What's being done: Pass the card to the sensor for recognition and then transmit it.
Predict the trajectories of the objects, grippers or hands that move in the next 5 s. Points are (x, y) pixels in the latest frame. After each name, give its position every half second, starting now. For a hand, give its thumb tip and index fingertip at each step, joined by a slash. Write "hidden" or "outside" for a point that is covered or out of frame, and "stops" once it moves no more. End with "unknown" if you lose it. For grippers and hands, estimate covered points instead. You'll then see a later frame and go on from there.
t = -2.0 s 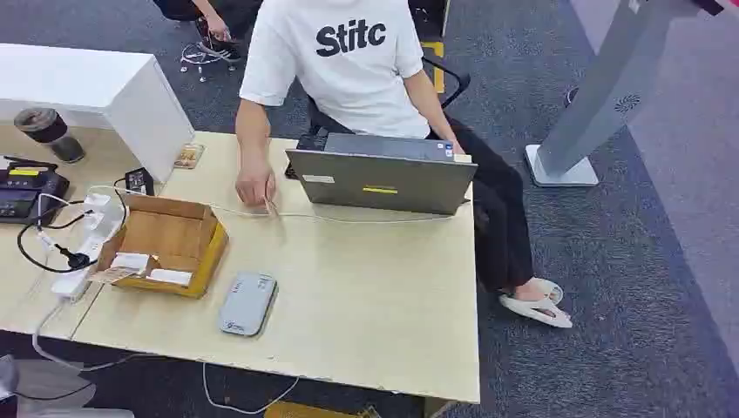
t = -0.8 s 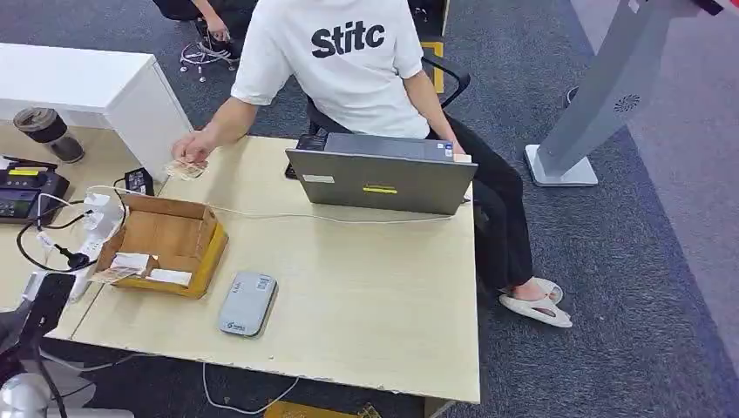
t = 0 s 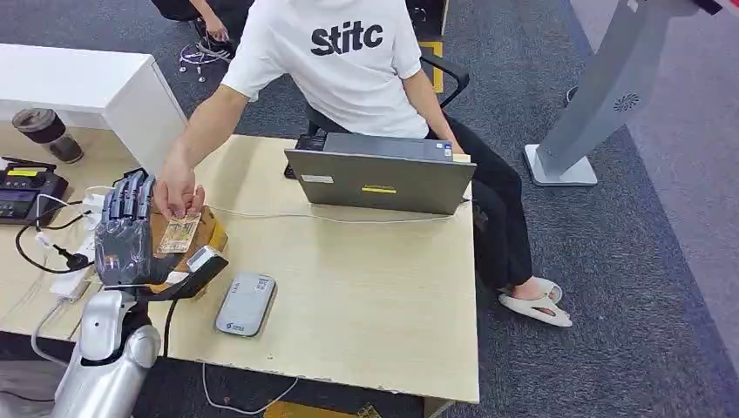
yellowish printed card: (179, 232) (188, 232) (174, 222) (189, 227) (212, 236) (231, 247) (238, 265) (246, 278) (250, 280) (251, 279) (241, 258)
left hand (five-fingered robot): (189, 234)/(151, 176) (188, 241)/(151, 173) (168, 217)/(153, 205) (183, 220)/(173, 218) (207, 229)/(197, 226) (228, 240)/(218, 235) (233, 258)/(226, 251) (241, 271)/(235, 263) (246, 272)/(240, 264) (247, 270)/(241, 262) (239, 252)/(232, 242)
hand (human) on the right: (179, 216)/(165, 216) (191, 216)/(178, 217) (179, 213)/(166, 210) (201, 207)/(191, 208) (230, 201)/(226, 206) (254, 197)/(253, 205) (256, 199)/(255, 206) (258, 200)/(258, 207) (255, 201)/(252, 210) (249, 204)/(242, 215) (245, 203)/(234, 214)

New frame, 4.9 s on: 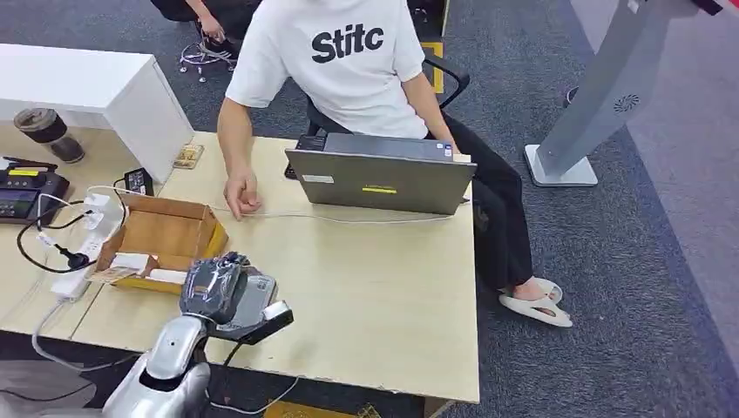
yellowish printed card: (246, 270) (219, 209) (206, 188) (197, 174) (188, 160) (186, 157) (186, 157) (186, 157) hidden hidden hidden
left hand (five-fingered robot): (244, 263)/(237, 254) (219, 206)/(211, 195) (202, 181)/(193, 174) (188, 206)/(159, 174) (175, 232)/(126, 174) (137, 276)/(54, 225) (93, 314)/(3, 283) (63, 329)/(0, 316) (33, 348)/(0, 339) outside (36, 328)/(10, 292)
hand (human) on the right: (249, 203)/(239, 218) (227, 200)/(212, 197) (212, 185)/(200, 181) (200, 170)/(189, 167) (187, 155)/(178, 152) (187, 160)/(178, 156) (186, 165)/(177, 161) (188, 163)/(171, 164) (189, 191)/(160, 202) (189, 208)/(158, 218) (192, 210)/(159, 217)

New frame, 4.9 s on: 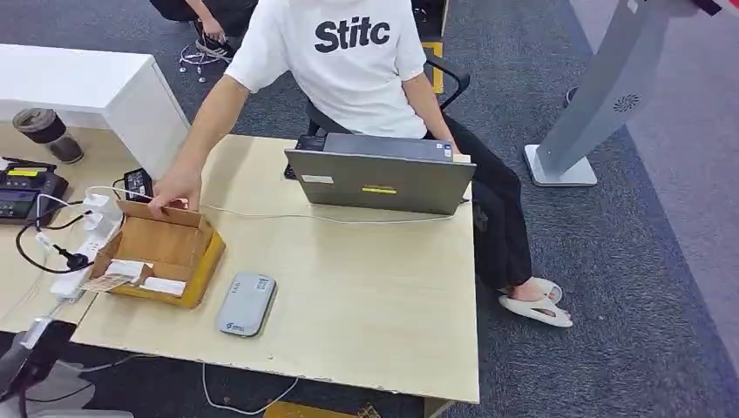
pinkish printed card: (105, 283) (105, 283) (105, 283) (106, 283) (108, 287) (110, 294) (111, 295) (111, 291) (106, 282) (95, 262) (81, 236)
left hand (five-fingered robot): (22, 335)/(0, 306) (91, 299)/(51, 234) (103, 315)/(82, 245) (107, 320)/(100, 248) (101, 314)/(98, 244) (102, 314)/(101, 246) (109, 305)/(109, 261) (115, 291)/(114, 280) (110, 282)/(109, 271) (97, 264)/(96, 252) (82, 239)/(82, 226)
hand (human) on the right: (192, 210)/(159, 217) (192, 211)/(159, 217) (192, 211)/(159, 217) (191, 212)/(159, 218) (189, 214)/(158, 220) (189, 217)/(158, 224) (188, 219)/(157, 227) (188, 219)/(157, 227) (187, 217)/(157, 225) (188, 210)/(158, 219) (154, 207)/(122, 208)

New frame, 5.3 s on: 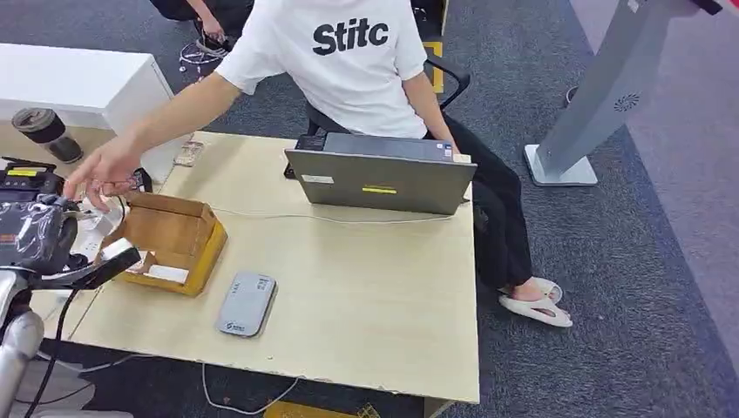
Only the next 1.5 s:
pinkish printed card: (72, 214) (55, 164) (136, 144) (187, 149)
left hand (five-fingered robot): (72, 219)/(73, 206) (55, 170)/(57, 156) (51, 180)/(18, 153) (45, 236)/(0, 208)
hand (human) on the right: (104, 209)/(67, 197) (63, 158)/(67, 171) (137, 137)/(135, 140) (188, 142)/(180, 141)

